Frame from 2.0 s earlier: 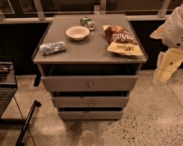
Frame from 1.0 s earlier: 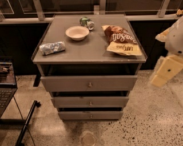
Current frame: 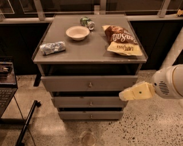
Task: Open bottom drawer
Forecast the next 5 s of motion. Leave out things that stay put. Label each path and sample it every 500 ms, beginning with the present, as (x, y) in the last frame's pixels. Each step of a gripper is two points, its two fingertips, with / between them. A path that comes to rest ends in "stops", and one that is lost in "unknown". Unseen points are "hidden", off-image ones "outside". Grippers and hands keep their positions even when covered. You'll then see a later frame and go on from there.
robot gripper: (120, 98)/(122, 94) (126, 91)/(127, 87) (131, 84)/(132, 81) (133, 83)/(134, 80) (128, 93)/(129, 90) (119, 109)/(120, 107) (116, 117)/(117, 115) (114, 113)/(116, 111) (115, 114)/(117, 112) (114, 114)/(115, 112) (112, 114)/(113, 112)

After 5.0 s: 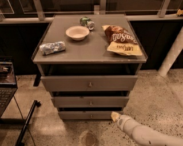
robot gripper: (112, 114)/(113, 112) (110, 115)/(111, 113) (108, 117)/(109, 115) (109, 118)/(111, 116) (110, 118)/(112, 117) (111, 119)/(113, 117) (110, 118)/(112, 117) (109, 115)/(111, 114) (108, 113)/(110, 111) (107, 110)/(108, 109) (107, 109)/(108, 108)

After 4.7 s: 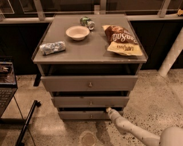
gray bottom drawer: (91, 114) (91, 114) (91, 114) (91, 115) (91, 115) (91, 117) (91, 119) stops
robot gripper: (106, 109)/(108, 108) (107, 110)/(108, 108) (107, 110)/(108, 109) (107, 111)/(108, 109) (108, 111)/(109, 109) (109, 113)/(110, 111) (111, 117)/(112, 116) (109, 117)/(110, 116) (107, 116)/(108, 114) (108, 116)/(109, 115) (109, 119)/(110, 117)

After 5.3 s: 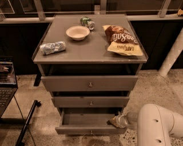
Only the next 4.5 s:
gray bottom drawer: (91, 122) (91, 122) (91, 124) (91, 125) stops
robot gripper: (110, 121)/(111, 120) (111, 123)/(112, 121) (112, 126)/(113, 124) (112, 129)/(113, 128) (112, 133)/(113, 131) (114, 128)/(115, 126) (115, 122)/(117, 119) (114, 121)/(116, 118) (114, 121)/(116, 118) (113, 114)/(117, 119)

